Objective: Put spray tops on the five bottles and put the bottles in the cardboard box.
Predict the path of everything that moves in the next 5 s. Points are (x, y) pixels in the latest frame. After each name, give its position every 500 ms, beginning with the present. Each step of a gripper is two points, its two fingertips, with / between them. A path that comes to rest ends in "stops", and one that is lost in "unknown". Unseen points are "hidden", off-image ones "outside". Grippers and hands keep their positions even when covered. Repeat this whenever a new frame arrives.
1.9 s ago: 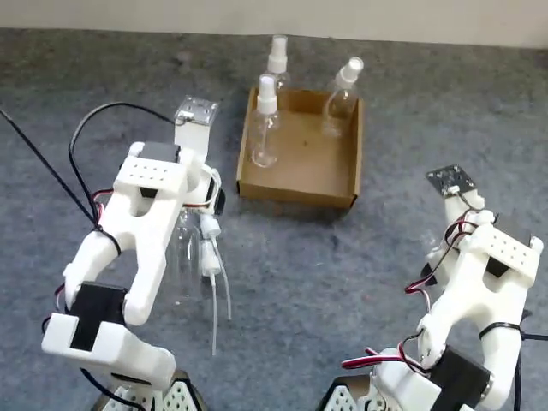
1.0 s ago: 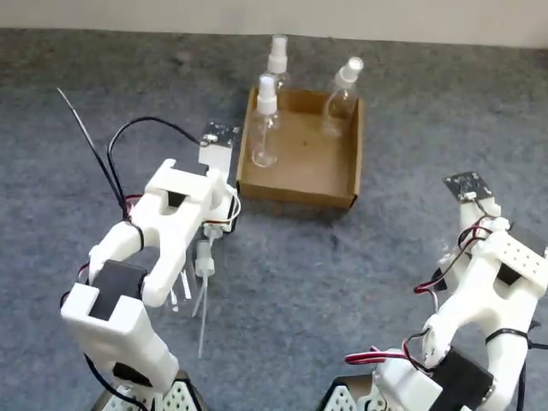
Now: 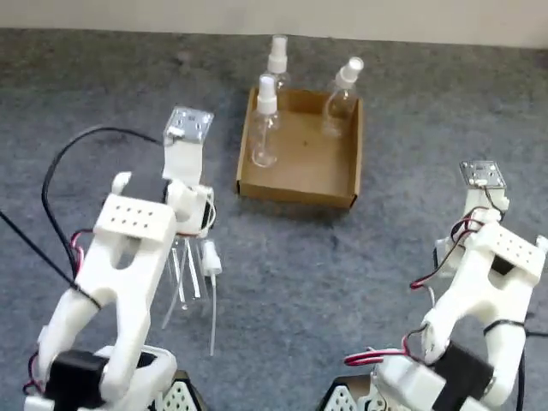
white spray top with tube: (186, 248) (184, 257) (185, 257) (178, 245) (161, 214) (144, 183) (133, 166) (127, 158) (127, 154) (151, 168) (174, 182)
left gripper: (182, 225)/(199, 228) (180, 234)/(197, 237) (181, 235)/(198, 238) (173, 222)/(191, 224) (152, 188)/(173, 188) (131, 155)/(156, 153) (114, 139)/(141, 132) (100, 134)/(127, 121) (95, 134)/(122, 115) (122, 147)/(151, 132) (150, 161)/(179, 148)
right gripper: (442, 271)/(485, 270) (441, 252)/(482, 256) (438, 253)/(475, 257) (423, 251)/(454, 251) (381, 232)/(411, 225) (339, 213)/(368, 199) (291, 219)/(321, 200) (240, 241)/(271, 219) (200, 259)/(232, 235) stops

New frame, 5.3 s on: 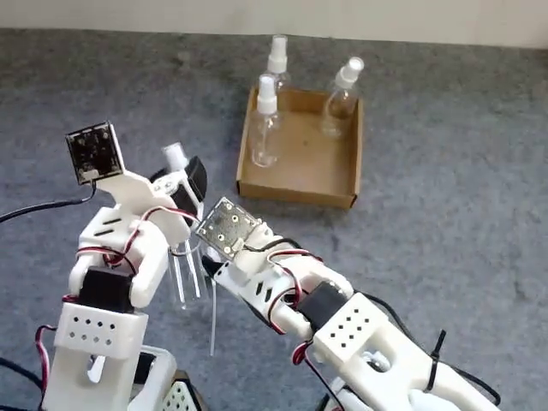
white spray top with tube: (188, 190) (207, 202) (214, 207) (227, 215) (238, 189) (241, 194) (225, 225) (231, 225) (247, 195) (253, 132) (246, 134)
clear plastic bottle: (233, 255) (243, 253) (245, 250) (248, 245) (254, 231) (257, 234) (249, 254) (252, 254) (262, 231) (261, 177) (255, 178)
left gripper: (166, 169)/(196, 158) (186, 179)/(216, 174) (194, 185)/(224, 182) (201, 196)/(233, 202) (199, 195)/(236, 196) (178, 193)/(215, 195) (151, 170)/(186, 170) (166, 177)/(200, 179) (169, 186)/(200, 189) (179, 204)/(233, 214) (195, 211)/(259, 228)
right gripper: (203, 259)/(237, 234) (213, 253)/(250, 228) (219, 246)/(255, 224) (225, 241)/(259, 220) (228, 224)/(266, 206) (226, 221)/(266, 206) (218, 249)/(254, 227) (221, 246)/(257, 225) (232, 219)/(271, 202) (233, 162)/(276, 148) (225, 164)/(267, 148)

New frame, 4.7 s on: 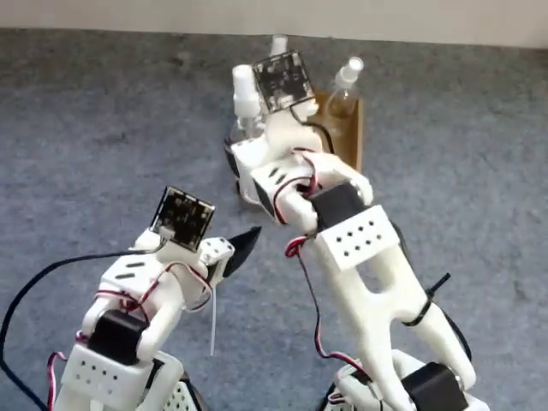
white spray top with tube: (248, 110) (245, 150) (326, 111) (342, 101) (344, 105) (344, 106) (344, 106) hidden hidden hidden hidden
clear plastic bottle: (255, 156) (254, 193) (322, 155) (337, 139) (337, 139) (337, 140) (337, 140) hidden hidden hidden hidden
left gripper: (190, 214)/(260, 228) (199, 210)/(259, 228) (197, 206)/(256, 219) (197, 205)/(243, 211) stops
right gripper: (227, 140)/(271, 127) (223, 180)/(265, 163) (299, 136)/(340, 129) (318, 121)/(355, 118) (316, 123)/(353, 120) (315, 124)/(353, 121) (315, 125)/(353, 121) (315, 127)/(354, 123) (315, 128)/(359, 123) (315, 130)/(377, 118) (316, 133)/(377, 122)

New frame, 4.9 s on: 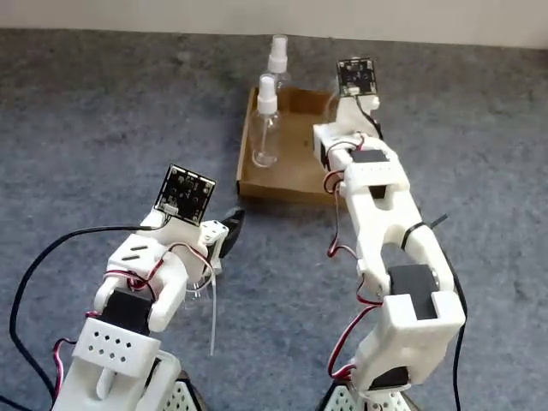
clear plastic bottle: (186, 267) (186, 267) (186, 267) (186, 267) (186, 267) (177, 262) (168, 258) (159, 243) (169, 253) (178, 265) (177, 263)
left gripper: (197, 205)/(243, 211) (197, 205)/(243, 211) (197, 205)/(243, 211) (137, 184)/(193, 184) (140, 235)/(186, 246) (145, 244)/(184, 255) (150, 253)/(183, 264) (145, 236)/(176, 247) (130, 231)/(171, 248) (134, 234)/(181, 257) (151, 247)/(192, 268)
right gripper: (315, 134)/(377, 122) (318, 128)/(380, 119) (321, 122)/(384, 116) (325, 140)/(390, 133) (354, 233)/(409, 218) (355, 259)/(406, 244) (357, 284)/(403, 269) (357, 292)/(402, 276) stops

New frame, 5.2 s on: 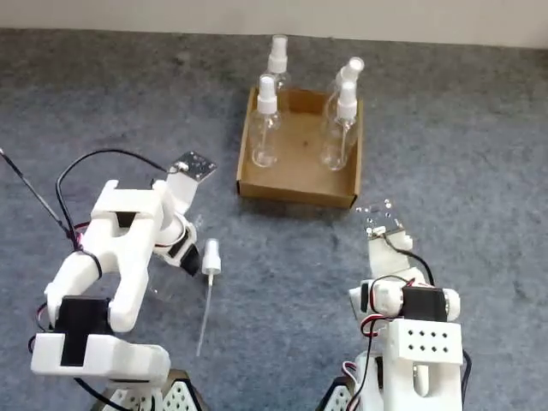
clear plastic bottle: (176, 262) (227, 258) (277, 254) (295, 281) (299, 280) (300, 279) (300, 281) (337, 274) (400, 267) (455, 264) (458, 274)
left gripper: (158, 255)/(193, 274) (211, 252)/(244, 269) (264, 248)/(295, 265) (283, 269)/(313, 287) (222, 252)/(260, 266) (122, 225)/(173, 232) (100, 222)/(152, 223) (100, 228)/(150, 231) (146, 241)/(187, 244) (191, 253)/(221, 257) (196, 260)/(214, 264)
right gripper: (357, 293)/(402, 277) (367, 290)/(413, 277) (378, 288)/(424, 277) (381, 284)/(427, 274) (344, 273)/(391, 271) (286, 254)/(333, 267) (281, 263)/(321, 276) (321, 260)/(356, 268) (384, 259)/(416, 256) (435, 261)/(467, 249) (433, 270)/(472, 259)

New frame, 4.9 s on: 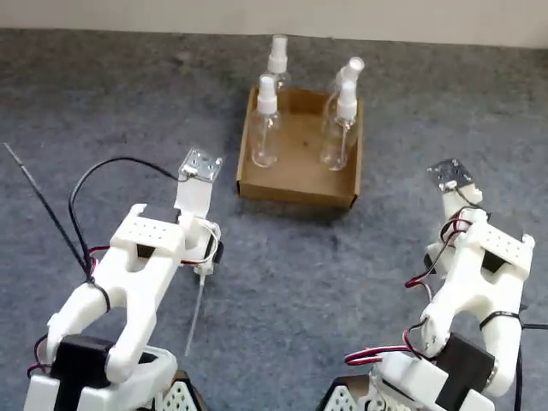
white spray top with tube: (202, 277) (198, 276) (198, 276) (198, 276) (198, 276) (198, 276) (188, 259) (144, 192) (121, 174) (154, 187) (187, 200)
left gripper: (196, 260)/(214, 263) (196, 261)/(211, 267) (196, 261)/(211, 267) (196, 261)/(211, 267) (196, 261)/(211, 267) (196, 261)/(211, 267) (185, 242)/(202, 246) (130, 168)/(156, 162) (86, 156)/(122, 134) (122, 167)/(158, 151) (158, 179)/(194, 167)
right gripper: (431, 270)/(469, 257) (441, 272)/(481, 265) (433, 275)/(475, 271) (428, 252)/(470, 255) (433, 259)/(473, 263) (435, 269)/(467, 272) (394, 237)/(425, 235) (283, 237)/(314, 217) (224, 275)/(257, 251) (222, 280)/(255, 256) (219, 285)/(253, 261)

